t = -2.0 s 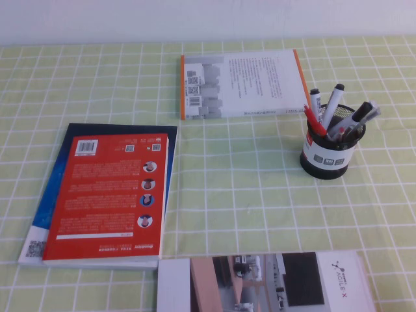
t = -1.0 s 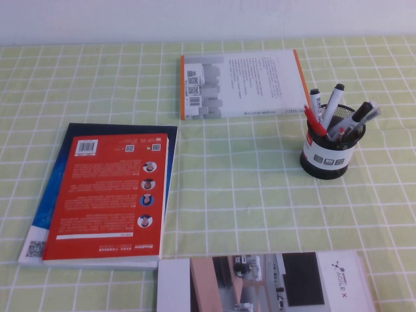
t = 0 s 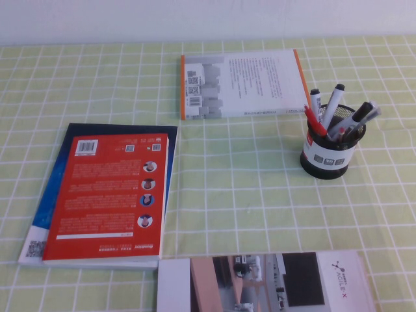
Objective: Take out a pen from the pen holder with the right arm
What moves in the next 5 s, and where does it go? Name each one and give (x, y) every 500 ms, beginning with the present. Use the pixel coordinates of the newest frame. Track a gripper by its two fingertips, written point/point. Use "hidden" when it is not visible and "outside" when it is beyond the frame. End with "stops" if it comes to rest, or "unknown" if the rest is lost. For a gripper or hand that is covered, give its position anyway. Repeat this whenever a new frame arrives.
red pencil: (332, 145) (332, 145) (332, 145) (332, 145) (332, 145) (332, 145) (333, 144) (334, 141) (344, 128) (370, 107) (296, 144)
black robot gripper: outside outside (339, 150)/(359, 141) (340, 148)/(365, 135) (337, 139)/(362, 126) (331, 131)/(354, 122) (335, 127)/(353, 122) (341, 121)/(353, 119) (354, 102)/(368, 101) (391, 76)/(406, 73) (304, 112)/(307, 104)

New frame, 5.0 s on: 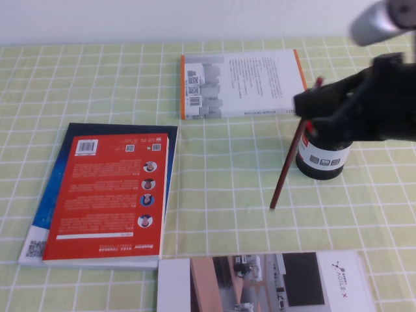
red pencil: (296, 144) (221, 186) (200, 189) (201, 195) stops
black robot gripper: (304, 112)/(307, 104) (217, 144)/(225, 142) (194, 145)/(203, 144) (191, 151)/(208, 150) (213, 132)/(230, 129) (318, 171)/(335, 173) outside outside outside outside outside

